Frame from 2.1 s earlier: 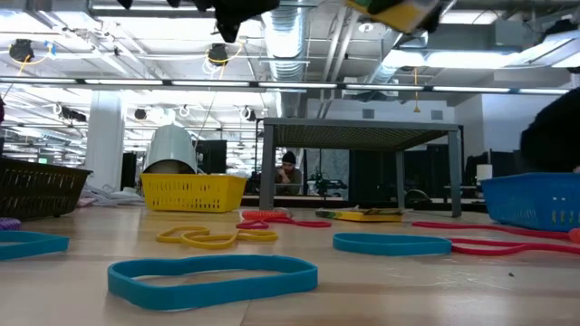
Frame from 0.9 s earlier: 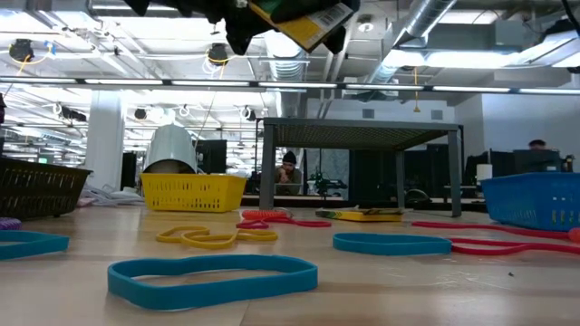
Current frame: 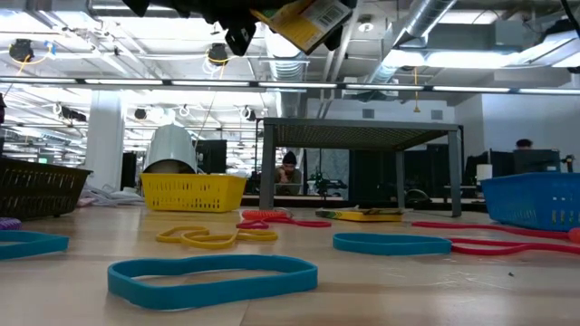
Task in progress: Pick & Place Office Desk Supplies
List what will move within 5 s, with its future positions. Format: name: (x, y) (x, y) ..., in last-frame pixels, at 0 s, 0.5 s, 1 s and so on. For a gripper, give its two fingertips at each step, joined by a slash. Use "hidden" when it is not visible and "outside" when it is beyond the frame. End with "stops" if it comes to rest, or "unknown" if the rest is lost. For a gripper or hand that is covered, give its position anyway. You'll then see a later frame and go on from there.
yellow crayon box: (302, 16) (292, 22) (254, 13) (236, 50) (223, 87) (209, 116) (213, 145) (213, 155) (213, 162) (209, 169) (204, 175)
robot's left gripper: (282, 6)/(281, 3) (271, 14)/(270, 12) outside (226, 54)/(226, 53) (213, 71)/(213, 70) (199, 111)/(200, 109) (205, 139)/(206, 137) (208, 159)/(210, 158) (208, 160)/(209, 159) (202, 163)/(206, 161) (195, 167)/(201, 163)
robot's right gripper: (270, 5)/(273, 29) outside/(288, 31) outside/(383, 3) (457, 3)/(463, 34) (474, 13)/(478, 46) (474, 15)/(478, 48) (475, 13)/(479, 47) (475, 12)/(479, 46) stops

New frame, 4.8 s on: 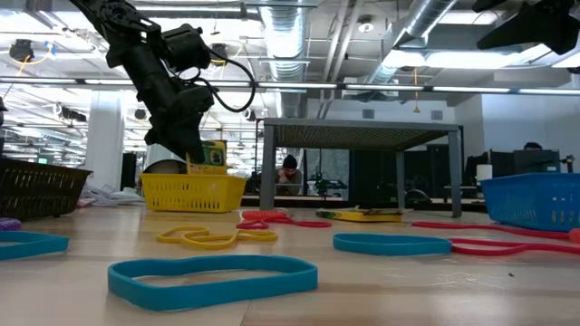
robot's left gripper: (197, 166)/(202, 163) (184, 171)/(190, 169) (164, 177)/(168, 177) (175, 168)/(178, 168) (199, 107)/(197, 94) (206, 11)/outside (205, 27)/(196, 9) (199, 37)/(188, 19) (199, 37)/(188, 20) (197, 43)/(186, 26) (195, 48)/(183, 32)
robot's right gripper: (475, 9)/(479, 44) (480, 2)/(482, 40) (480, 1)/(482, 39) outside/(482, 38) outside/(477, 29) outside/(427, 19) outside/(413, 22) (421, 49)/(423, 71) (452, 96)/(454, 101) (458, 177)/(457, 166) (460, 209)/(456, 203)

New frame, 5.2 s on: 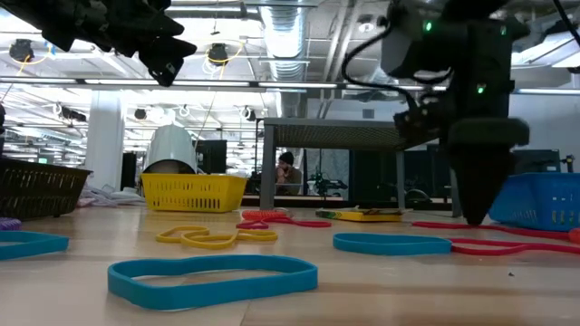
long red rubber band: (497, 230) (496, 230) (495, 228) (481, 195) (421, 128) (373, 41) (352, 10) (321, 2) (295, 2) (298, 3) (301, 0)
robot's left gripper: (195, 48)/(183, 32) (195, 48)/(183, 32) (195, 49)/(183, 32) (195, 48)/(183, 32) (208, 33)/(197, 14) (237, 37)/(218, 22) (261, 10)/outside outside outside outside outside
robot's right gripper: (473, 223)/(469, 217) (473, 236)/(469, 231) (469, 229)/(469, 229) (456, 171)/(456, 171) (415, 96)/(415, 96) (368, 9)/(368, 9) outside outside outside outside outside

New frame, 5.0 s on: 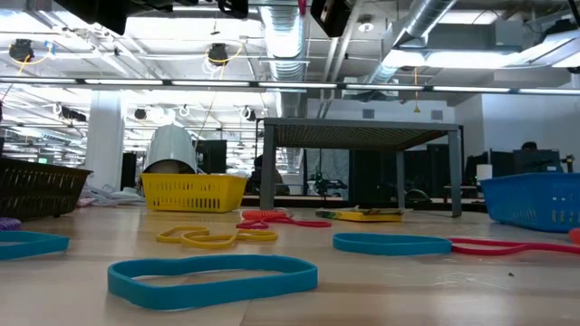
long red rubber band: (301, 0) (252, 36) (134, 11) (101, 77) (71, 90) (40, 103) (15, 113) hidden hidden hidden hidden
robot's left gripper: outside outside outside (87, 41)/(87, 41) (41, 75)/(41, 75) (11, 37)/(11, 37) (17, 99)/(16, 98) (2, 120)/outside (47, 66)/(4, 24) outside outside
robot's right gripper: outside outside outside/(331, 11) (396, 1)/(400, 19) (403, 24)/(407, 37) (409, 22)/(412, 35) (412, 17)/(416, 31) (422, 4)/(424, 19) (423, 1)/(425, 16) outside/(423, 16) outside/(423, 16)

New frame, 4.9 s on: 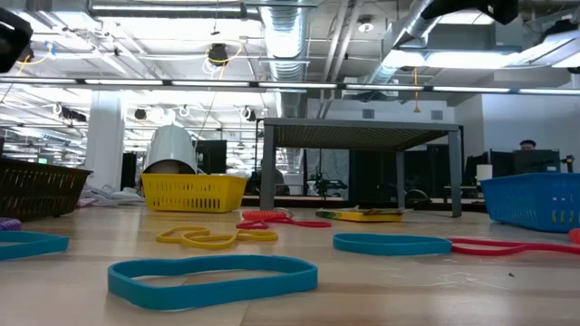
long red rubber band: hidden hidden hidden hidden hidden hidden hidden hidden hidden (13, 76) (6, 90)
robot's left gripper: outside outside outside outside outside outside outside outside outside outside (16, 24)/(16, 24)
robot's right gripper: outside/(423, 16) outside/(423, 16) (418, 0)/(424, 18) (409, 23)/(416, 39) (412, 13)/(419, 30) (416, 4)/(422, 23) (416, 4)/(422, 22) (416, 3)/(422, 22) outside/(426, 18) stops

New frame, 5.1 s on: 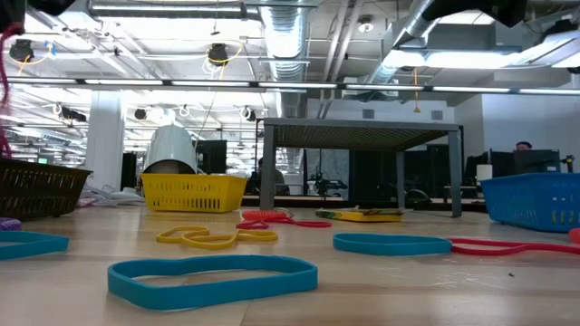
long red rubber band: (4, 92) (1, 119) (1, 131) hidden hidden hidden hidden hidden hidden hidden hidden
purple spiral coil band: (4, 225) (4, 225) (4, 225) (4, 225) (4, 225) (4, 225) (5, 225) hidden hidden (112, 34) hidden
robot's left gripper: (15, 33)/(15, 33) (5, 81)/(5, 81) (8, 97)/outside (21, 99)/outside (6, 23)/outside outside outside outside outside (55, 29)/(55, 29) outside
robot's right gripper: outside/(425, 17) outside/(432, 2) outside/(430, 6) outside/(430, 6) outside/(428, 6) outside/(428, 5) outside/(429, 4) outside/(428, 3) outside/(428, 1) outside/(407, 10) outside

